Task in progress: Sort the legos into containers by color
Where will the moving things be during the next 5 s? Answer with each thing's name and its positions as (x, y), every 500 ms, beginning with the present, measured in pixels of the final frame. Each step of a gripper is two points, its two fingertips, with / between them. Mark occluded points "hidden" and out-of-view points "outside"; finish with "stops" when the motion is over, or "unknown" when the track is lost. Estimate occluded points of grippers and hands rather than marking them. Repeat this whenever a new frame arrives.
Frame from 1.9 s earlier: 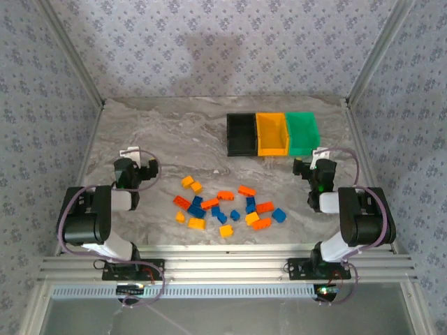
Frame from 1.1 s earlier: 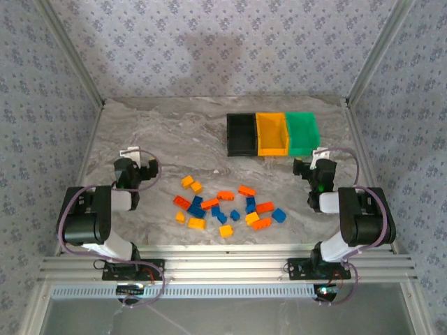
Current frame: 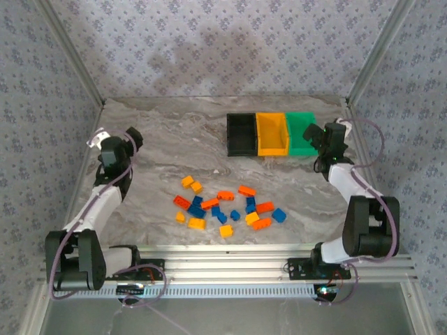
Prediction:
black bin: (242, 134) (241, 133) (240, 131) (221, 140) (196, 151) stops
yellow bin: (272, 134) (271, 134) (270, 133) (251, 141) (228, 151) stops
green bin: (302, 133) (302, 134) (302, 135) (283, 142) (259, 150) stops
robot's left gripper: (112, 148)/(130, 131) (132, 154)/(147, 138) (143, 170)/(157, 156) (144, 173)/(159, 159) (143, 178)/(158, 164) (142, 178)/(158, 163) (153, 180)/(171, 169) (157, 186)/(176, 175) (158, 187)/(177, 176) stops
robot's right gripper: (312, 129)/(333, 143) (282, 123)/(301, 129) (282, 137)/(291, 139) (265, 144)/(270, 144) (241, 155)/(246, 155) (238, 156)/(251, 156) (247, 166)/(265, 166) (245, 195)/(264, 190) (245, 193)/(258, 188) (247, 189)/(251, 187) (260, 156)/(265, 156)

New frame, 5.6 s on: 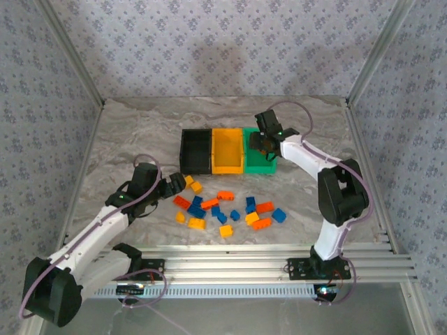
square blue brick: (279, 215) (279, 215) (279, 215) hidden hidden hidden (221, 149) stops
robot's left gripper: (160, 190)/(181, 180) (162, 190)/(183, 180) (164, 189)/(184, 180) (164, 190)/(184, 181) (163, 189)/(184, 180) (161, 192)/(182, 183) (162, 190)/(183, 183) (178, 190)/(198, 191) (186, 185)/(203, 186) (190, 187)/(200, 188) (183, 186)/(193, 186)
robot's right gripper: (255, 142)/(268, 143) (266, 189)/(284, 192) (273, 210)/(291, 217) (278, 213)/(287, 217) (254, 173)/(264, 175) (226, 149)/(237, 148) (226, 143)/(243, 143) (240, 165)/(257, 165) (248, 163)/(266, 164) (254, 161)/(272, 163) (258, 160)/(276, 163)

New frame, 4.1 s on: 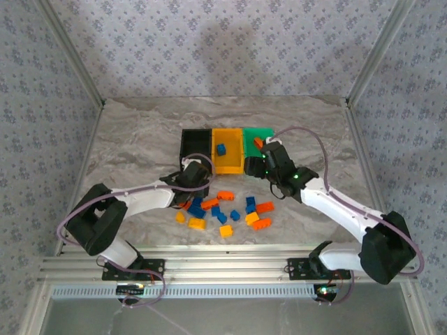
small blue brick: (250, 201) (250, 201) (250, 201) (250, 201) (250, 201) hidden hidden hidden hidden hidden (224, 160)
robot's left gripper: (187, 184)/(203, 185) (190, 187)/(200, 188) (182, 180)/(192, 179) (187, 146)/(196, 144) (188, 143)/(205, 140) (186, 162)/(209, 159) (170, 187)/(193, 183) (166, 189)/(190, 184) (162, 190)/(186, 184) (157, 196)/(180, 190) (156, 200)/(180, 194)
robot's right gripper: (249, 162)/(267, 164) (255, 161)/(273, 163) (258, 161)/(276, 163) (261, 166)/(279, 169) (262, 174)/(280, 178) (248, 194)/(265, 194) (242, 197)/(258, 196) (244, 198)/(253, 197) (237, 171)/(244, 170) (225, 144)/(235, 144) (219, 140)/(236, 139)

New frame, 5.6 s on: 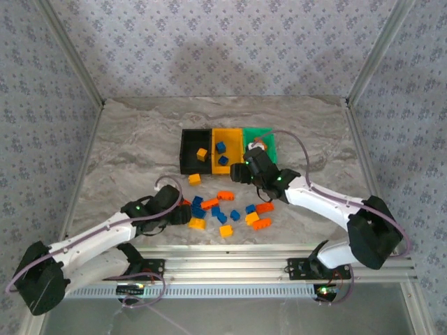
small blue brick: (250, 209) (250, 209) (250, 209) (250, 209) (250, 209) (250, 209) hidden hidden hidden (233, 152) hidden
long orange brick: (265, 207) (265, 207) (265, 207) (265, 207) (265, 207) hidden hidden hidden (254, 200) stops
robot's left gripper: (168, 213)/(186, 212) (172, 218)/(185, 217) (175, 212)/(183, 212) (186, 155)/(193, 154) (188, 143)/(205, 141) (195, 157)/(220, 156) (176, 193)/(200, 190) (173, 193)/(197, 190) (169, 198)/(193, 194) (163, 200)/(187, 196) (165, 198)/(188, 195)
robot's right gripper: (235, 169)/(252, 168) (238, 166)/(256, 166) (240, 167)/(258, 167) (246, 171)/(263, 172) (250, 177)/(268, 179) (248, 199)/(265, 199) (244, 206)/(258, 205) (246, 205)/(253, 204) (231, 164)/(238, 164) (226, 145)/(236, 145) (221, 144)/(238, 143)

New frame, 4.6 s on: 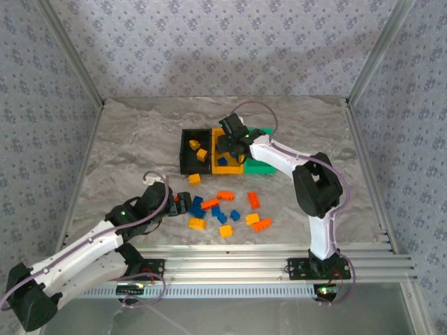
square yellow brick: (194, 179) (194, 179) hidden hidden hidden hidden hidden (197, 161) hidden (200, 162) (200, 162)
robot's left gripper: (162, 201)/(186, 197) (168, 197)/(191, 195) (179, 185)/(201, 184) (185, 183)/(201, 181) (189, 183)/(198, 182) (185, 169)/(195, 167) (190, 149)/(200, 147) (187, 142)/(212, 138) (169, 189)/(192, 185) (153, 196)/(176, 188) (151, 199)/(175, 191)
robot's right gripper: (223, 144)/(238, 144) (223, 147)/(240, 147) (236, 154)/(254, 154) (243, 150)/(262, 150) (246, 152)/(265, 153) (250, 162)/(269, 163) (253, 168)/(271, 170) (248, 189)/(266, 190) (250, 204)/(265, 203) (253, 200)/(260, 199) (256, 150)/(263, 150)

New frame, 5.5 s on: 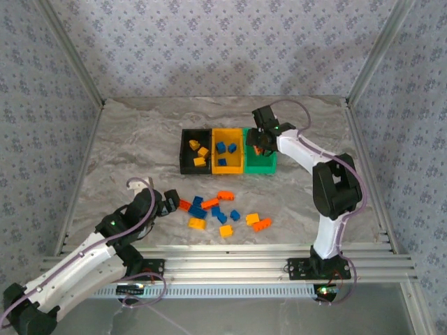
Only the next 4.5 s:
long orange brick: (182, 204) (182, 204) (182, 204) (180, 207) (182, 208) (206, 180) (243, 151) (259, 146) (259, 147) (259, 149)
robot's left gripper: (149, 202)/(172, 194) (158, 205)/(179, 195) (167, 206)/(182, 190) (170, 210)/(179, 201) (173, 209)/(179, 202) (191, 175)/(198, 169) (242, 138)/(250, 135) (247, 131)/(263, 126) (218, 145)/(242, 138) (171, 192)/(195, 185)
robot's right gripper: (252, 140)/(265, 143) (245, 143)/(261, 146) (253, 147)/(270, 150) (263, 149)/(280, 153) (266, 150)/(283, 154) (271, 156)/(287, 160) (278, 168)/(294, 173) (279, 168)/(296, 174) (259, 185)/(277, 186) (243, 213)/(260, 209)

